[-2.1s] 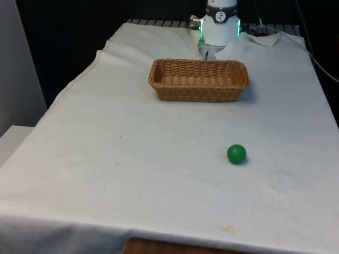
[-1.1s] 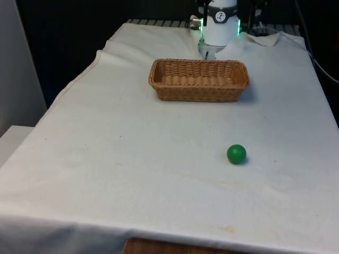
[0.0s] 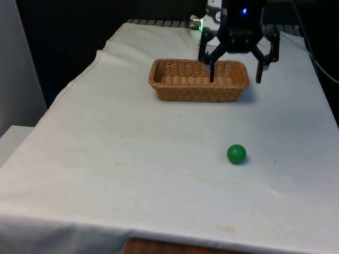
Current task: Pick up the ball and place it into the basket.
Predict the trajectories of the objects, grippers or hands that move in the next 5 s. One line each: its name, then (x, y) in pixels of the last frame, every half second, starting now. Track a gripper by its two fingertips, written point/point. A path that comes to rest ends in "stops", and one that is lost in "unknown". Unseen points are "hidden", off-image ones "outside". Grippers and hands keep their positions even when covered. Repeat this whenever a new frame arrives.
green ball: (237, 154) (237, 154) (237, 154) (237, 154) (238, 154) (237, 153) (237, 153) (238, 149) (240, 135) (242, 111) (243, 89)
black two-finger gripper: (211, 81)/(258, 83) (216, 108)/(261, 108) (223, 132)/(267, 131) (228, 147)/(270, 146) (228, 155)/(269, 153) (226, 157)/(267, 156) (220, 160)/(261, 157) (230, 160)/(246, 159) (232, 147)/(248, 145) (233, 123)/(250, 122) (235, 101)/(251, 99)

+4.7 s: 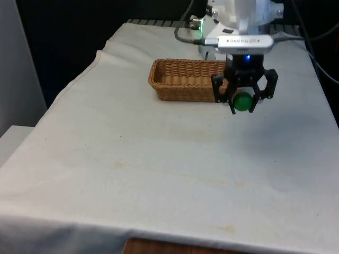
green ball: (243, 102) (244, 80) (244, 59) (238, 57) (232, 57) (228, 59) (223, 59) (215, 59) (208, 64) (204, 71) (204, 72)
black two-finger gripper: (234, 114)/(251, 112) (235, 93)/(252, 91) (235, 73)/(252, 70) (229, 70)/(245, 68) (224, 68)/(239, 68) (220, 70)/(235, 69) (215, 70)/(230, 70) (208, 69)/(221, 69) (201, 74)/(214, 73) (197, 79)/(210, 79) (197, 80)/(209, 81)

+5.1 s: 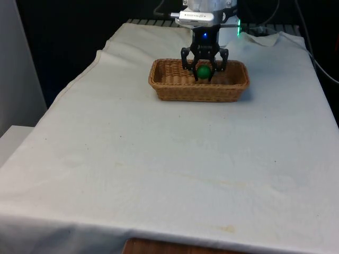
green ball: (204, 72) (204, 72) (203, 72) (203, 72) (204, 78) (205, 84) (205, 87) stops
black two-finger gripper: (197, 80)/(209, 81) (196, 80)/(209, 81) (196, 80)/(209, 81) (196, 80)/(209, 81) (195, 75)/(215, 75) (194, 70)/(222, 70) (197, 62)/(230, 62) (204, 52)/(239, 51) (206, 45)/(243, 45) (205, 37)/(243, 39) (202, 24)/(241, 26)

